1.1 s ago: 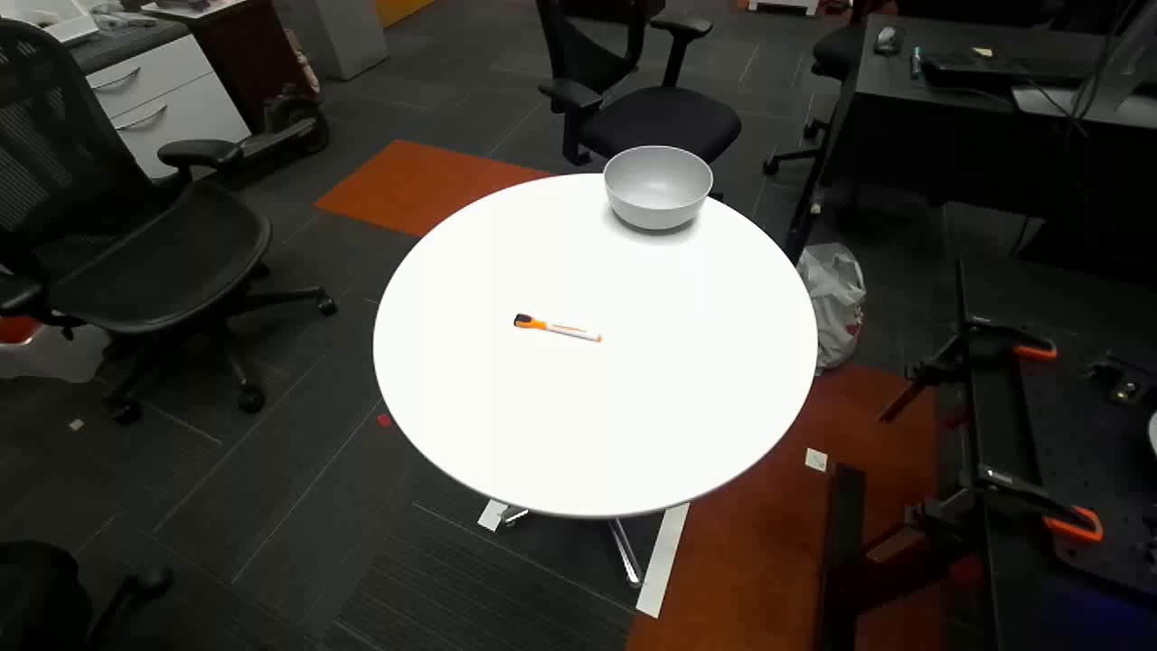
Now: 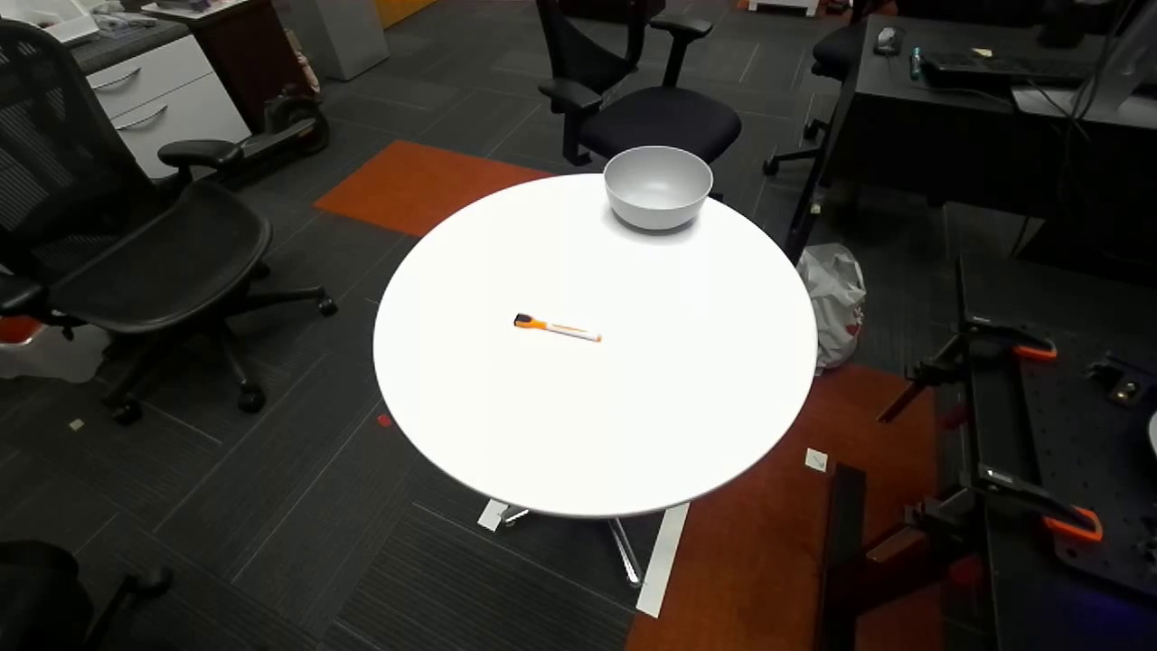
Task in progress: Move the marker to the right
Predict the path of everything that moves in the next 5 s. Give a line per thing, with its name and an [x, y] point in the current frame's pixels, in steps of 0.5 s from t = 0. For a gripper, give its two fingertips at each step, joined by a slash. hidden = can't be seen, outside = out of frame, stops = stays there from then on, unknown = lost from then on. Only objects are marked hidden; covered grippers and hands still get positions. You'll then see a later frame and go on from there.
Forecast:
gripper: [997, 6]/[1051, 40] [761, 31]/[765, 75] [650, 102]/[637, 148] [597, 168]/[582, 216] [579, 220]/[564, 268] [563, 262]/[544, 312] [553, 271]/[533, 318] [551, 288]/[531, 335] [550, 303]/[532, 347] [539, 315]/[531, 333] [537, 312]/[533, 322]

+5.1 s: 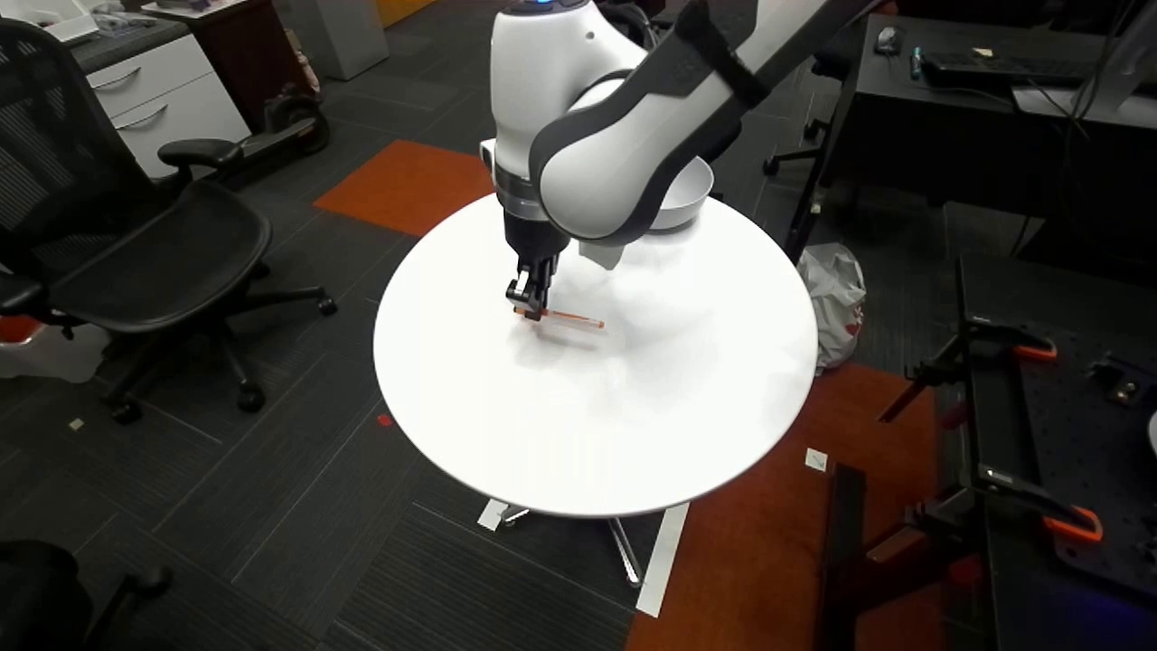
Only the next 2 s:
orange and white marker: [559, 316] [625, 274] [681, 283] [699, 303] [701, 316]
gripper: [538, 306]/[534, 315] [603, 253]/[597, 261] [669, 270]/[663, 276] [689, 283]/[678, 292] [705, 287]/[672, 312]

